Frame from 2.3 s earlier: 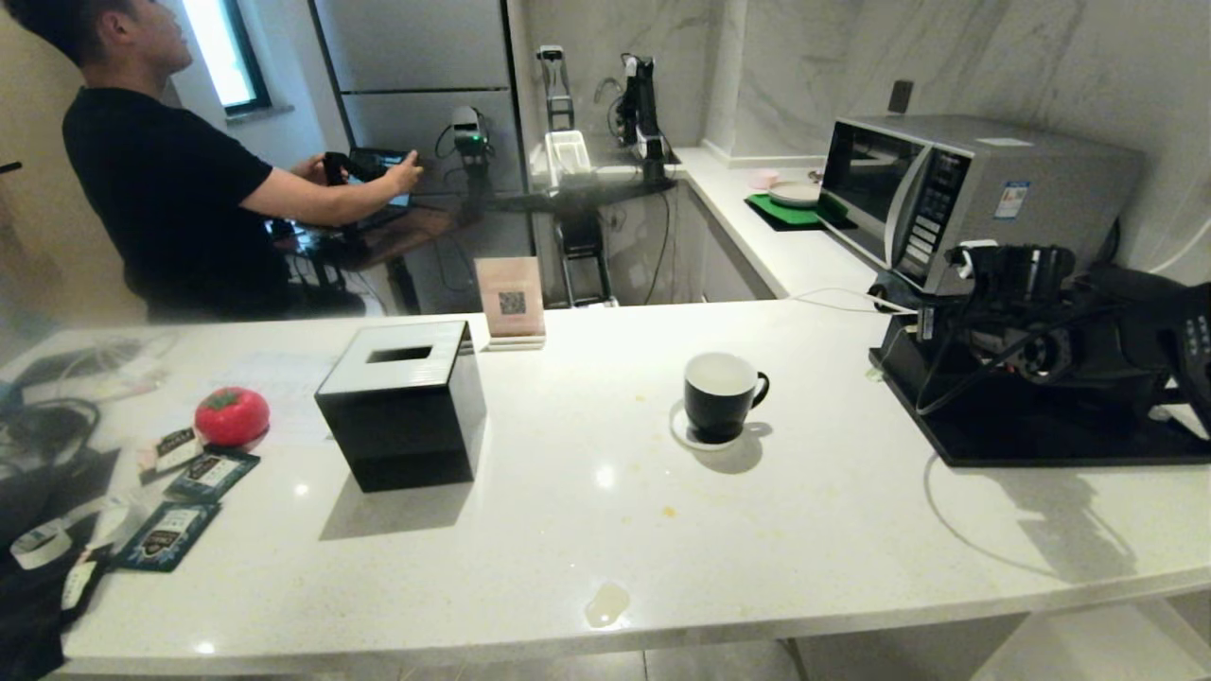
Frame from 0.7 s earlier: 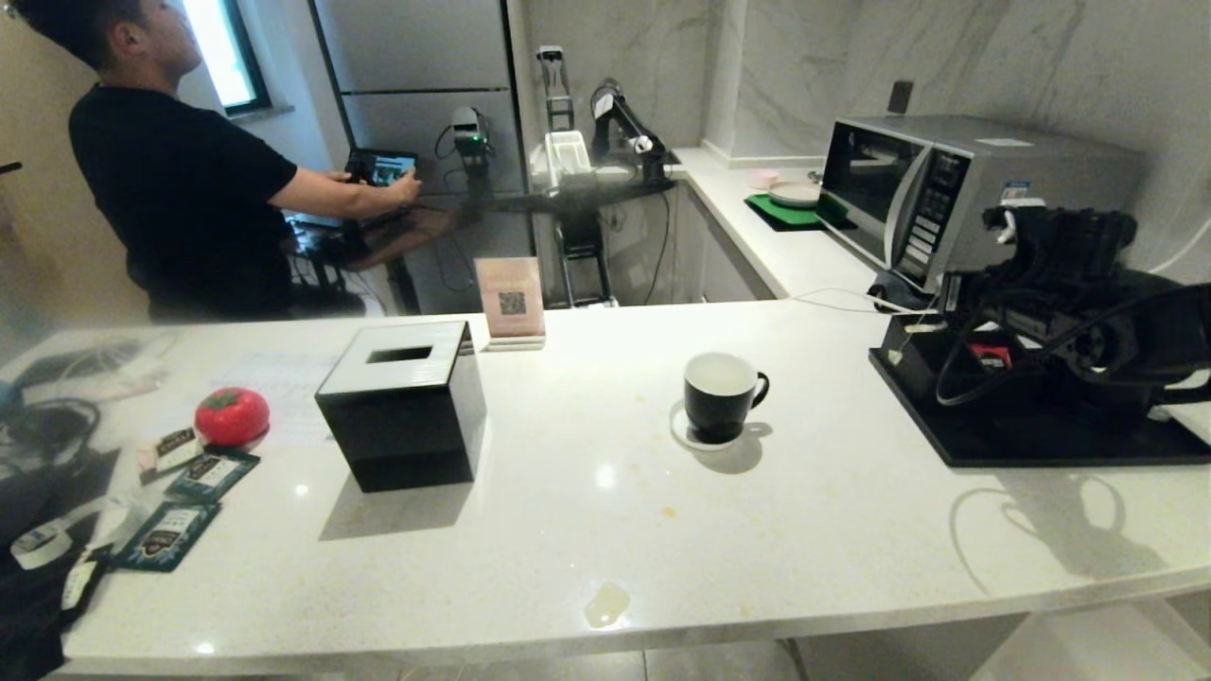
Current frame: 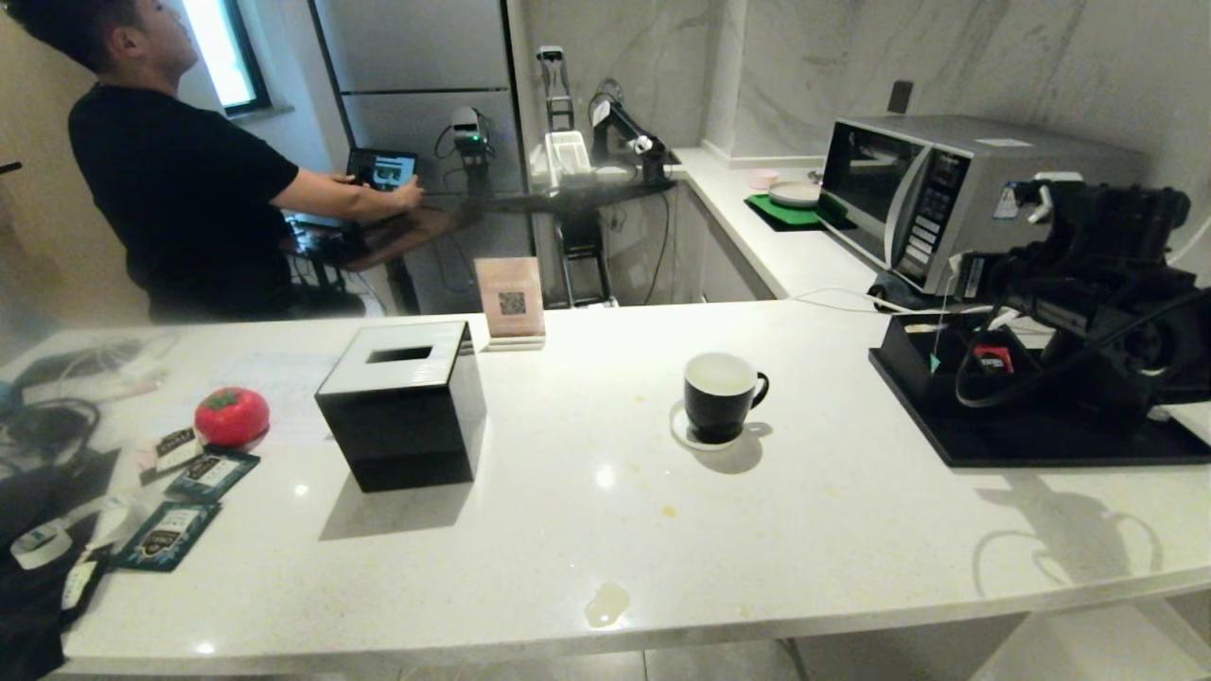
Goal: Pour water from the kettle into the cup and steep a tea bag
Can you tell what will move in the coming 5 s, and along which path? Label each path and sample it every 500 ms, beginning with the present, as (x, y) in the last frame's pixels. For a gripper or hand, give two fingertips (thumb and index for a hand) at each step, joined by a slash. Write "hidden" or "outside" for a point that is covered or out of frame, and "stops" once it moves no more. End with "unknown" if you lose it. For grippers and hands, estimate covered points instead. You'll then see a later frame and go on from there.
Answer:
tea bag with green tag: (956, 276) (947, 265) (932, 259) (909, 241) (884, 228) (850, 219) (825, 212) (813, 204) (806, 203) stops
hand on the right: (414, 178)/(422, 187) (413, 175)/(421, 184) (399, 157)/(409, 170) (387, 145)/(397, 154) (380, 129)/(392, 143) (381, 117)/(395, 124) (387, 118)/(402, 122) (396, 119)/(411, 123) stops
hand on the left: (348, 176)/(360, 182) (345, 175)/(356, 181) (322, 168)/(335, 175) (299, 168)/(310, 178) (296, 167)/(307, 176) (303, 157)/(313, 166) (314, 155)/(325, 164) (325, 154)/(335, 162) stops
robot's left gripper: outside outside outside outside outside outside outside outside outside outside (41, 527)/(44, 528)
robot's right gripper: (968, 261)/(971, 261) (960, 245)/(962, 245) (938, 243)/(940, 243) (909, 226)/(911, 226) (894, 214)/(896, 213) (857, 209)/(860, 209) (834, 205)/(837, 205) (826, 199)/(828, 198) (819, 197)/(821, 197) (817, 198)/(819, 198) (817, 188)/(820, 187)

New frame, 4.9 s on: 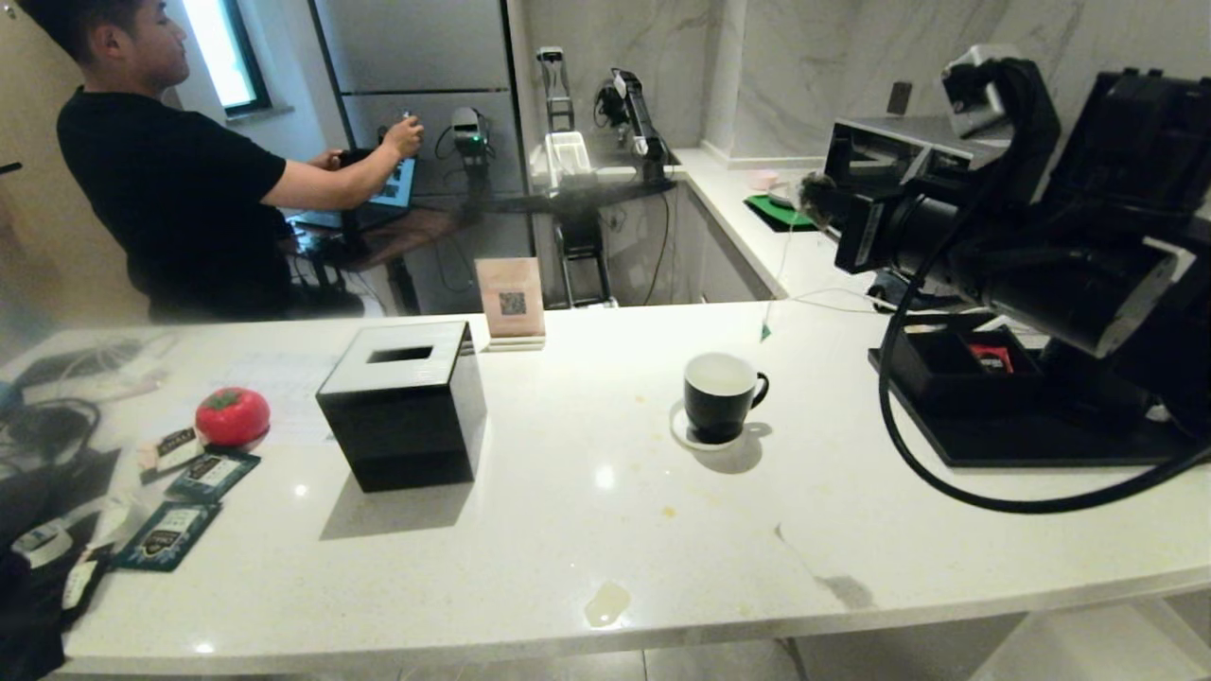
tea bag with green tag: (808, 197) (807, 183) (805, 169) (804, 156) (797, 138) (799, 150) (818, 172) (837, 171) (823, 153) stops
hand on the right: (403, 117)/(418, 123) (402, 115)/(417, 121) (403, 119)/(419, 124) (411, 132)/(428, 138) (440, 153)/(455, 166) (458, 166)/(469, 179) (461, 164)/(472, 177) stops
robot's left gripper: (30, 560)/(34, 561) (203, 406)/(205, 407) (378, 335)/(380, 335) (541, 296)/(543, 297) (613, 332)/(616, 332) (657, 364)/(659, 365) (664, 353)/(714, 374) (674, 345)/(756, 381) (682, 325)/(775, 368) (688, 323)/(785, 366) (683, 312)/(783, 350)
robot's right gripper: (817, 190)/(820, 189) (818, 172)/(820, 171) (816, 157)/(819, 157) (814, 148)/(816, 148) (804, 128)/(806, 128) (800, 136)/(802, 136) (832, 169)/(834, 169) (844, 160)/(846, 159) (833, 147)/(836, 146) (819, 151)/(821, 151) (828, 150)/(831, 149)

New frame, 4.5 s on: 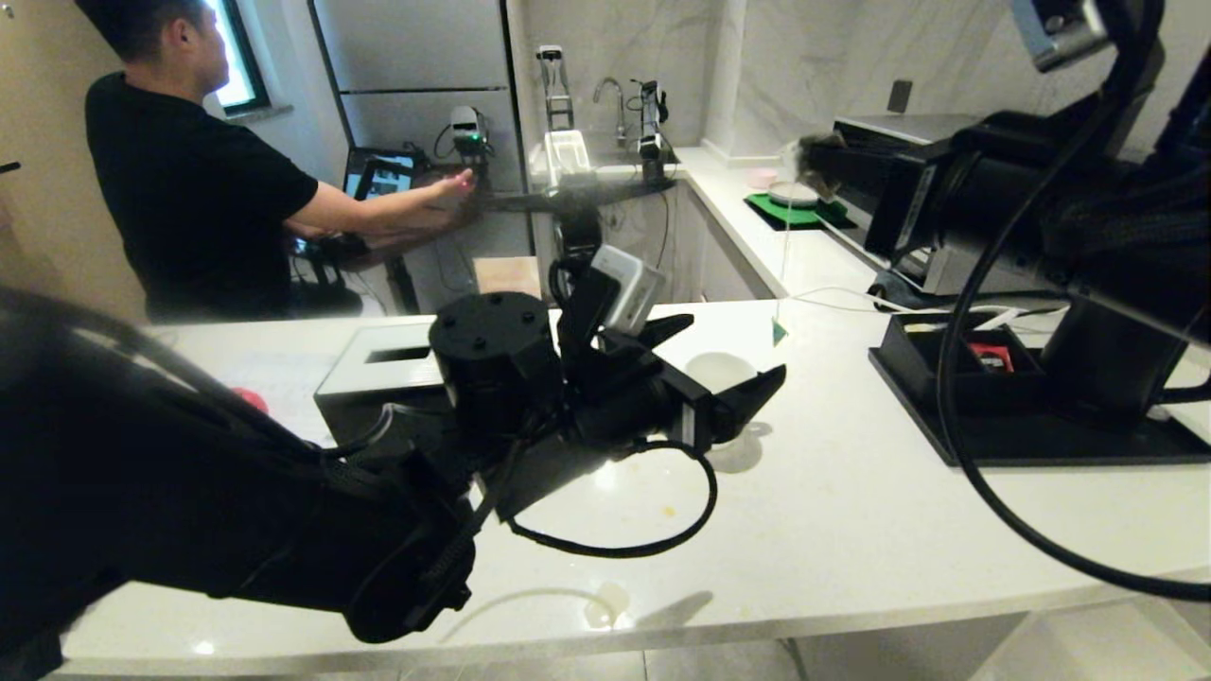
tea bag with green tag: (808, 163) (815, 155) (822, 147) (806, 146) (787, 147) (773, 148) (763, 153) (755, 171) (753, 180) stops
hand on the right: (467, 170)/(475, 182) (466, 172)/(474, 183) (466, 174)/(473, 185) (467, 174)/(475, 185) (469, 174)/(476, 184) (471, 174)/(478, 183) (470, 177)/(477, 186) (469, 178)/(477, 187) (471, 178)/(477, 187) (449, 165)/(456, 177) (418, 148)/(428, 163)
robot's left gripper: (689, 322)/(786, 365) (684, 312)/(783, 350) (685, 303)/(785, 337) (691, 288)/(792, 319) (691, 295)/(790, 325) (687, 303)/(784, 333) (687, 310)/(784, 341) stops
robot's right gripper: (818, 152)/(820, 152) (829, 150)/(832, 149) (834, 137)/(836, 136) (818, 133)/(821, 133) (795, 137)/(798, 136) (778, 142)/(781, 141) (767, 144)/(770, 143) (757, 159)/(760, 159) (760, 171)/(762, 171) stops

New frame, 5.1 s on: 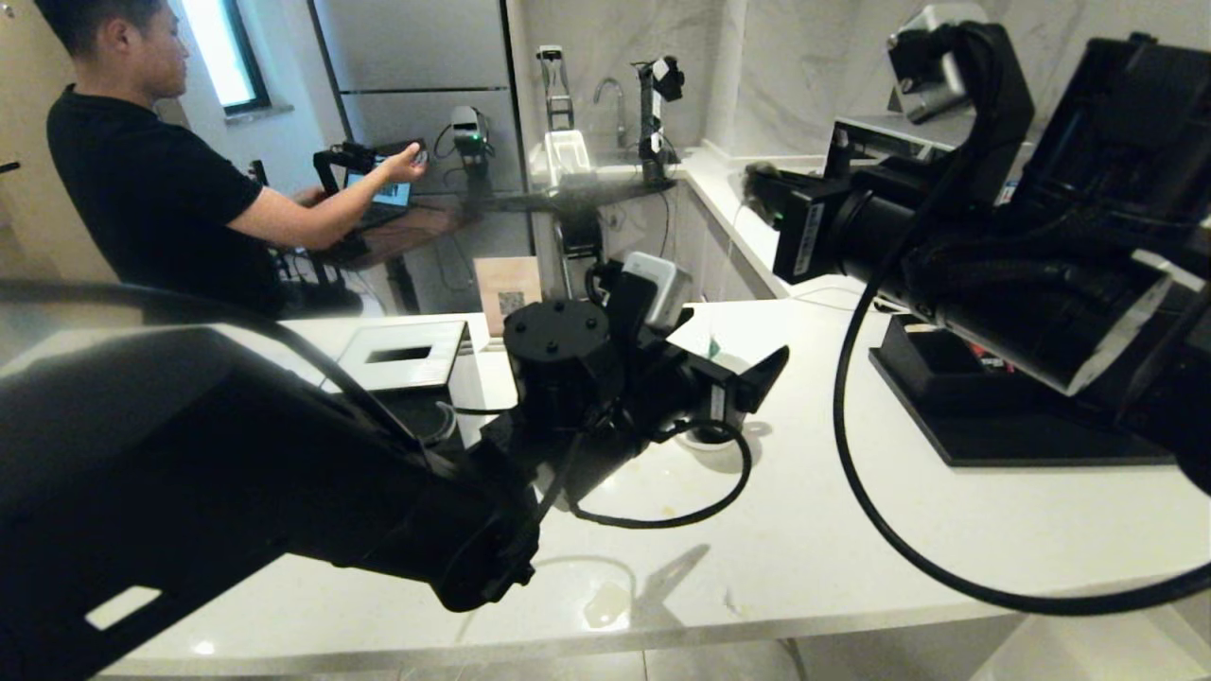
tea bag with green tag: (757, 189) (762, 190) (767, 192) (772, 193) (774, 194) (775, 194) (781, 197) (794, 202) (794, 227) (787, 266) (781, 279)
hand on the right: (414, 146)/(424, 161) (399, 148)/(409, 163) (383, 151)/(394, 166) (368, 152)/(380, 167) (358, 134)/(374, 146) (347, 117)/(367, 124) (338, 105)/(359, 111) (331, 102)/(348, 109) (322, 116)/(339, 124) (313, 140)/(334, 148) (308, 147)/(329, 153)
hand on the left: (318, 189)/(327, 197) (305, 181)/(316, 190) (292, 172)/(304, 184) (280, 165)/(293, 178) (276, 164)/(290, 175) (273, 163)/(286, 172) (267, 166)/(281, 173) (259, 174)/(273, 180) outside outside outside
robot's left gripper: (689, 317)/(787, 348) (688, 317)/(787, 348) (695, 321)/(795, 354) (708, 326)/(779, 350) (740, 337)/(742, 337) (738, 335)/(741, 335) (742, 331)/(745, 332) (742, 324)/(744, 325) stops
robot's right gripper: (763, 180)/(766, 179) (778, 177)/(781, 176) (779, 179)/(782, 179) (780, 180)/(783, 179) (780, 182)/(782, 182) (780, 186)/(783, 186) (795, 181)/(798, 181) (814, 184)/(817, 183) (801, 216)/(803, 215) (800, 255)/(802, 255) (803, 273)/(805, 272)

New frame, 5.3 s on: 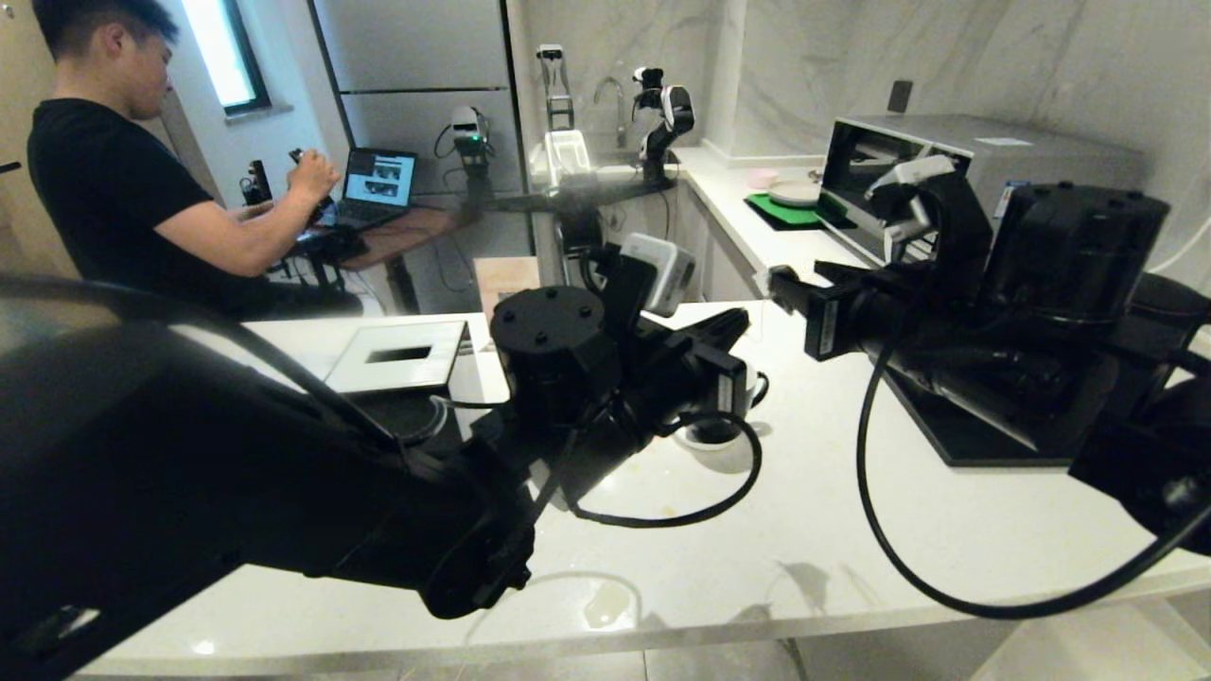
tea bag with green tag: (772, 284) (727, 421) (745, 413) (686, 454) (708, 453) (729, 452) (739, 464) (790, 445) (772, 489) (748, 523) (774, 509)
hand on the right: (305, 153)/(327, 159) (313, 159)/(335, 164) (345, 178)/(366, 184) (350, 184)/(368, 188) (341, 219)/(357, 226) (332, 253)/(346, 264) (322, 261)/(336, 272) (319, 262)/(333, 272) (325, 268)/(338, 277) stops
hand on the left: (271, 202)/(284, 208) (346, 196)/(368, 209) (351, 211)/(371, 222) (289, 209)/(304, 217) (279, 224)/(294, 231) (270, 239)/(284, 245) (281, 230)/(296, 235) (299, 219)/(316, 223) (298, 227)/(312, 233) stops
robot's left gripper: (741, 317)/(744, 317) (741, 316)/(744, 317) (741, 314)/(743, 314) (737, 327)/(740, 328) (740, 331)/(743, 332) (751, 337)/(754, 338) (767, 343)/(769, 344) (776, 354)/(779, 355) (794, 378)/(797, 379) (797, 385)/(800, 386) (801, 390)/(803, 392)
robot's right gripper: (784, 276)/(824, 267) (771, 276)/(847, 258) (776, 274)/(868, 253) (805, 252)/(910, 234) (858, 243)/(978, 232) (950, 254)/(1017, 250) (1111, 300)/(1114, 300) outside outside outside outside

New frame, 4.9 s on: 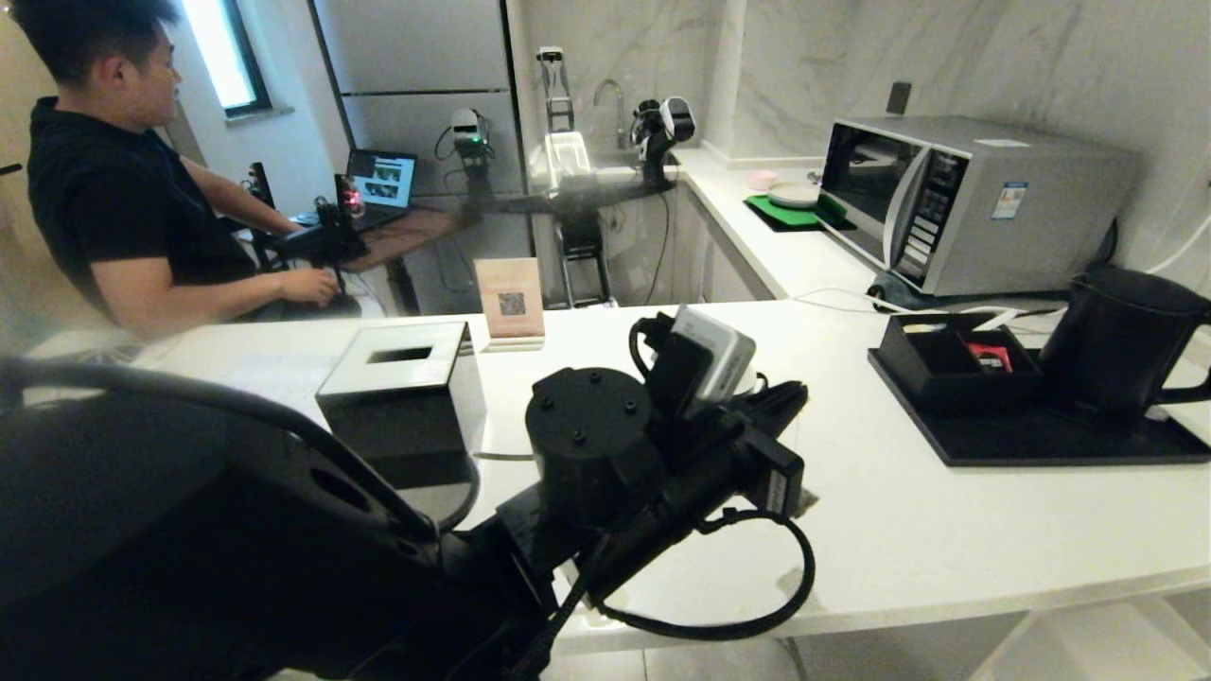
tea bag with green tag: (795, 498) (744, 526) hidden (806, 454) (764, 421) (691, 411) (727, 380) (748, 347) (706, 359) (730, 371) (729, 382)
hand on the right: (327, 270)/(341, 280) (336, 238)/(350, 249) (347, 181)/(362, 194) (353, 173)/(370, 185) (355, 143)/(382, 155) (378, 152)/(405, 170) (403, 168)/(426, 189) (419, 174)/(436, 196) (431, 178)/(450, 200) (439, 176)/(456, 198) (445, 174)/(462, 195)
hand on the left: (299, 227)/(312, 235) (299, 227)/(312, 235) outside outside (246, 185)/(259, 195) outside outside outside outside outside outside
robot's left gripper: (799, 389)/(802, 391) (802, 393)/(804, 395) (802, 395)/(804, 396) (787, 379)/(790, 380) (742, 333)/(745, 333) (726, 285)/(728, 285) (734, 262)/(736, 263) (734, 256)/(737, 256) (739, 246)/(741, 246) (738, 270)/(740, 271) (737, 285)/(739, 285)

